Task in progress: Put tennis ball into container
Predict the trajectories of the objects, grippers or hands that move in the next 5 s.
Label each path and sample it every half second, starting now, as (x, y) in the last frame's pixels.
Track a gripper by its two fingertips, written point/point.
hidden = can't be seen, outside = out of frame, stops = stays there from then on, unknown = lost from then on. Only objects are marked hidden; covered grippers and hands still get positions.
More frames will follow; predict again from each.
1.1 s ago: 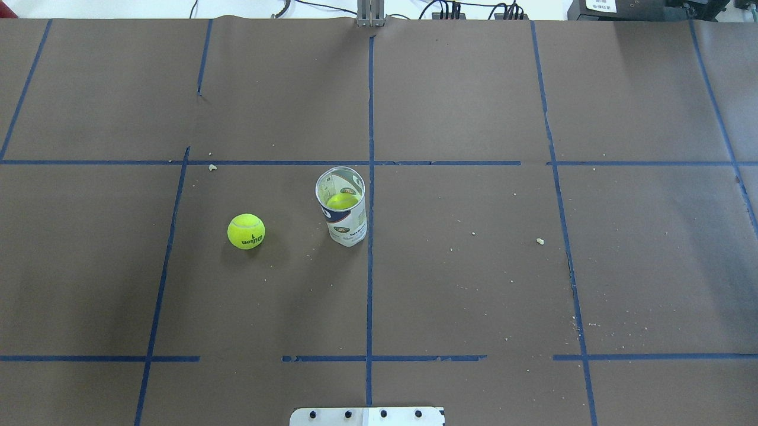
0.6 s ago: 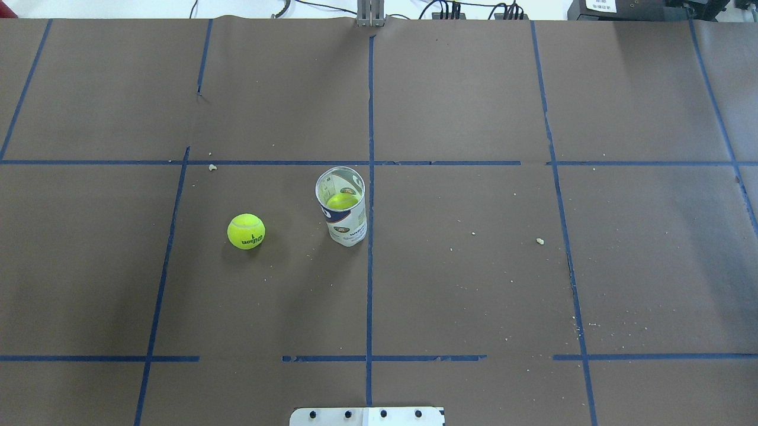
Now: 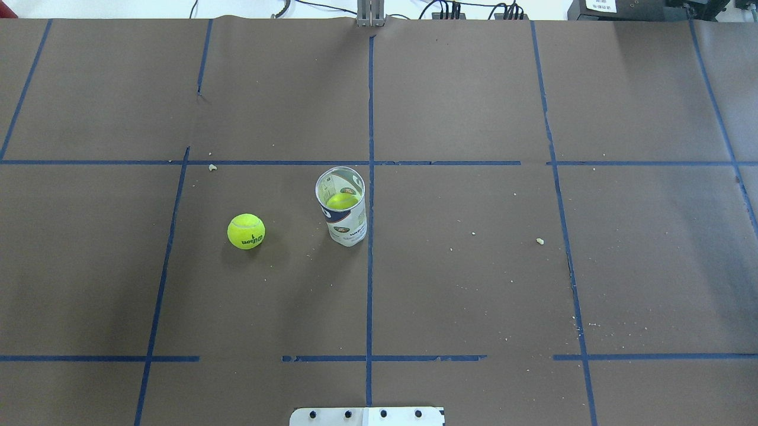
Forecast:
yellow tennis ball: (246, 231) (246, 231) (246, 231) (246, 231) (246, 231) (246, 231) (248, 224) (249, 217) (268, 196) (303, 164) (331, 168)
black robot gripper: outside outside (172, 164)/(127, 181) (199, 180)/(154, 197) (235, 200)/(189, 217) (271, 220)/(223, 238) (270, 214)/(227, 231) (268, 208)/(230, 225) (286, 186)/(249, 206) (323, 151)/(284, 178) (350, 154)/(313, 183)

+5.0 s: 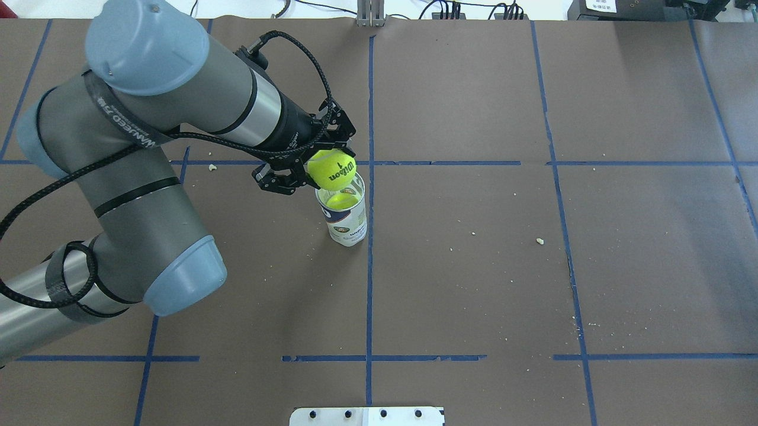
yellow tennis ball: (332, 168) (338, 176) (339, 187) (341, 195) stops
black robot gripper: (351, 154)/(314, 183) (356, 161)/(321, 192) (358, 158)/(316, 195) (293, 148)/(244, 181) (158, 134)/(106, 149) (59, 123)/(5, 125) outside outside outside outside outside

